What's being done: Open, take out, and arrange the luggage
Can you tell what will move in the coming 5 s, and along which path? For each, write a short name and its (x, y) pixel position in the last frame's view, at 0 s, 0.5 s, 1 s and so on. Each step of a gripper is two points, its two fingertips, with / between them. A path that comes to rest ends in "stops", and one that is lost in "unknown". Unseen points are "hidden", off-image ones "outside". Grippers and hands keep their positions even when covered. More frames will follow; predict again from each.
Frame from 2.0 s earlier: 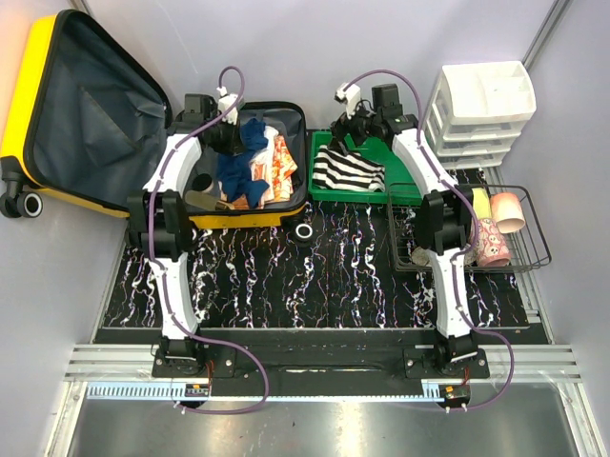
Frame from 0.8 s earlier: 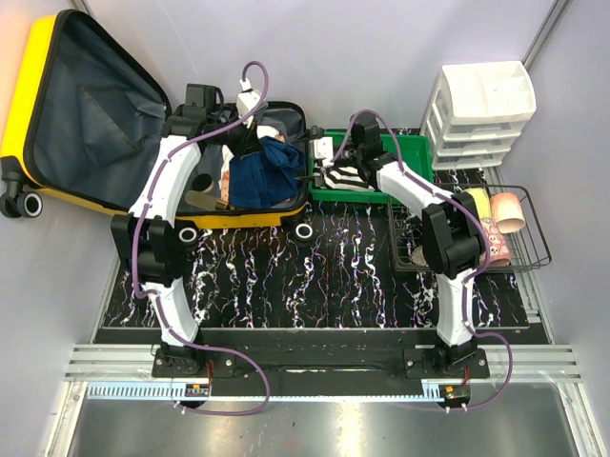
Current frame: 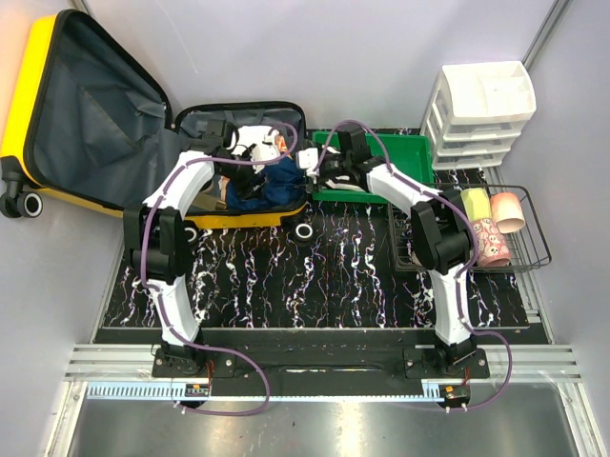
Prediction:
navy blue garment: (267, 185) (267, 185) (267, 183) (267, 174) (269, 168) (274, 170) (322, 147) (395, 136) (413, 156) (407, 166) (402, 166)
robot's left gripper: (256, 178)/(262, 197) (259, 183)/(262, 204) (262, 180)/(262, 183) (264, 150)/(265, 153) (266, 140)/(267, 143) (274, 142)/(276, 145) (265, 122)/(285, 145) (261, 119)/(283, 140) (261, 119)/(283, 140) (261, 127)/(282, 148) (256, 133)/(278, 152)
robot's right gripper: (295, 185)/(293, 157) (312, 174)/(314, 146) (311, 169)/(316, 139) (301, 174)/(303, 143) (279, 168)/(282, 135) (282, 152)/(283, 144) (325, 131)/(325, 130) (417, 106)/(418, 106) (437, 136)/(438, 135) (408, 142)/(412, 140) (384, 160)/(407, 154)

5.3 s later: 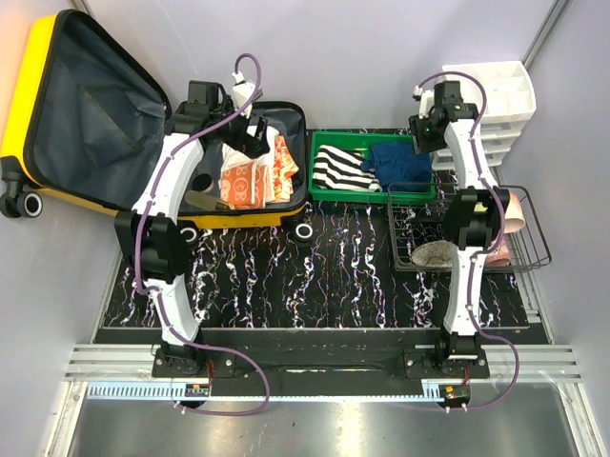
orange bunny-print towel: (244, 185) (244, 185) (244, 185) (243, 187) (250, 184) (258, 182) (262, 182) (286, 159) (320, 139) (338, 165) (342, 167)
robot's left gripper: (246, 134)/(268, 149) (237, 156)/(256, 170) (240, 162)/(246, 184) (246, 175)/(247, 180) (246, 169)/(246, 169) (251, 167)/(251, 167) (260, 166)/(260, 166) (255, 147)/(264, 170) (244, 127)/(261, 153) (241, 129)/(260, 154) (234, 157)/(255, 168)
robot's right gripper: (413, 155)/(424, 152) (390, 178)/(406, 174) (384, 144)/(408, 138) (373, 134)/(395, 128) (297, 155)/(312, 140) (267, 174)/(276, 156) (265, 168)/(272, 155) (273, 157)/(273, 157) (331, 119)/(331, 119) (343, 158)/(343, 158) (344, 151)/(362, 146)

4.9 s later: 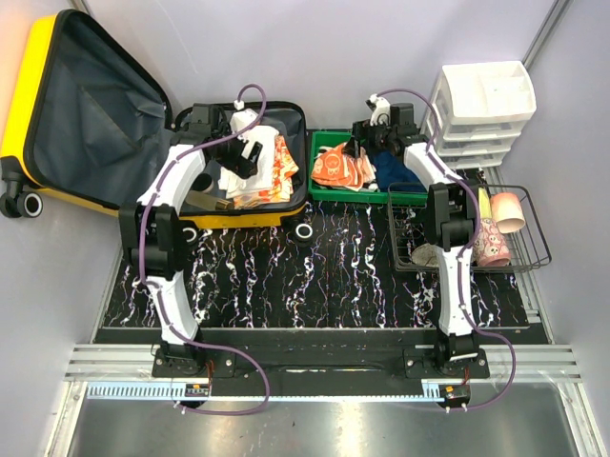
white towel: (250, 162) (250, 162) (249, 162) (248, 163) (245, 158) (256, 166) (271, 169) (287, 160) (303, 151) (307, 143) (306, 156)
robot's left gripper: (234, 156)/(256, 171) (243, 150)/(266, 153) (247, 135)/(272, 137) (250, 138)/(264, 140) (245, 133)/(246, 133) (262, 142)/(263, 142) (273, 157)/(273, 157) (279, 160)/(280, 160) (262, 124)/(277, 139) (253, 119)/(270, 132) (252, 129)/(269, 140)
robot's right gripper: (343, 152)/(360, 148) (356, 141)/(380, 136) (357, 138)/(382, 133) (356, 158)/(378, 153) (349, 146)/(371, 137) (304, 148)/(318, 124) (293, 171)/(296, 140) (288, 172)/(286, 155) (307, 141)/(307, 141) (325, 121)/(325, 121) (312, 138)/(312, 138)

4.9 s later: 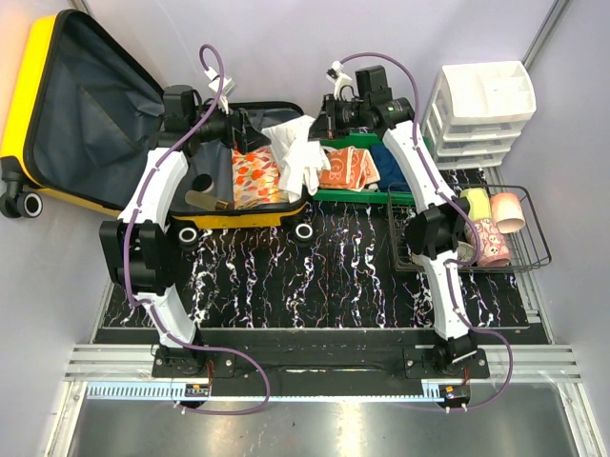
white towel: (297, 156) (342, 157) (362, 166) (378, 167) stops
robot's left gripper: (252, 128)/(270, 139) (252, 128)/(269, 140) (253, 129)/(270, 140) (254, 135)/(271, 146) (254, 137)/(271, 148) (254, 139)/(271, 151) (251, 140)/(270, 151) (248, 158)/(268, 175) (269, 181)/(281, 200) (263, 181)/(263, 181) (263, 179)/(276, 195)
robot's right gripper: (307, 139)/(307, 139) (369, 146)/(369, 146) (399, 154)/(399, 154) (404, 148)/(419, 153) (399, 153)/(414, 155) (390, 171)/(410, 173) (376, 154)/(377, 154) (360, 147)/(377, 151) (362, 136)/(380, 138) stops

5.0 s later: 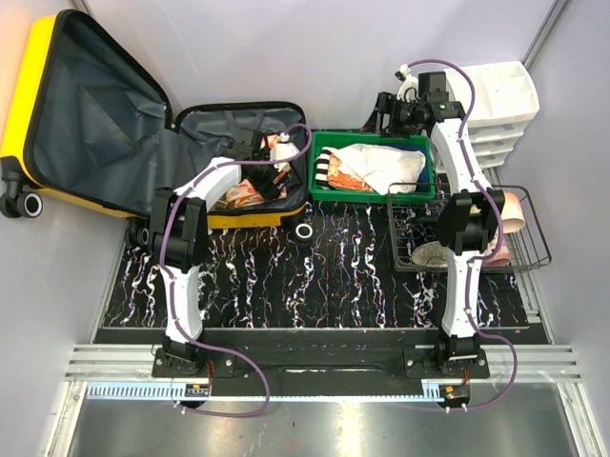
orange floral cloth: (254, 175) (258, 172) (261, 170) (264, 167) (275, 170) (287, 173) (287, 174) (303, 166) (330, 161) (360, 158) (377, 157)
robot's left gripper: (265, 180)/(277, 196) (266, 179)/(275, 192) (266, 182)/(267, 183) (260, 159)/(261, 160) (270, 158)/(271, 159) (280, 162)/(280, 163) (285, 161)/(285, 162) (284, 143)/(292, 165) (268, 118)/(286, 141) (270, 130)/(287, 151) (269, 130)/(287, 152)
robot's right gripper: (362, 133)/(379, 135) (362, 133)/(379, 135) (362, 132)/(379, 135) (353, 143)/(369, 135) (306, 163)/(310, 130) (302, 185)/(300, 152) (301, 170)/(302, 150) (307, 152)/(307, 152) (367, 104)/(367, 104) (378, 153)/(378, 153) (370, 166)/(377, 147)

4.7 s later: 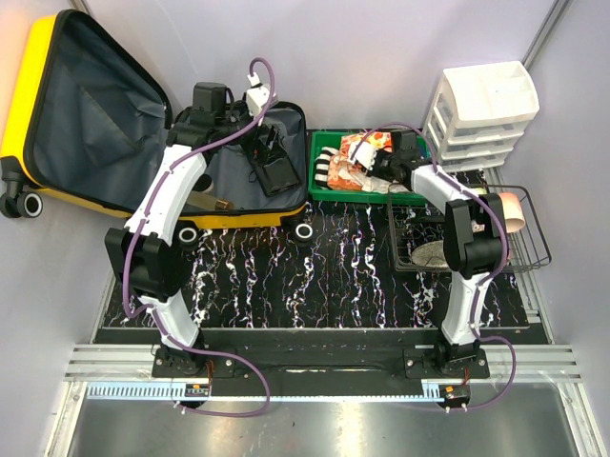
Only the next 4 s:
black pouch: (274, 163) (274, 163) (274, 163) (274, 163) (274, 163) (273, 141) (284, 103) (307, 102) (352, 104)
robot's left gripper: (269, 132)/(287, 153) (266, 130)/(285, 149) (251, 149)/(278, 154) (247, 173)/(270, 169) (258, 168)/(268, 164) (257, 148)/(257, 148) (267, 102)/(267, 102) (278, 112)/(278, 112) (263, 120)/(279, 122)
robot's right gripper: (376, 171)/(377, 166) (364, 140)/(375, 122) (364, 170)/(376, 159) (362, 163)/(380, 147) (360, 138)/(382, 123) (347, 138)/(366, 123) (324, 123)/(337, 111) (307, 101)/(307, 100) (354, 97)/(354, 97)

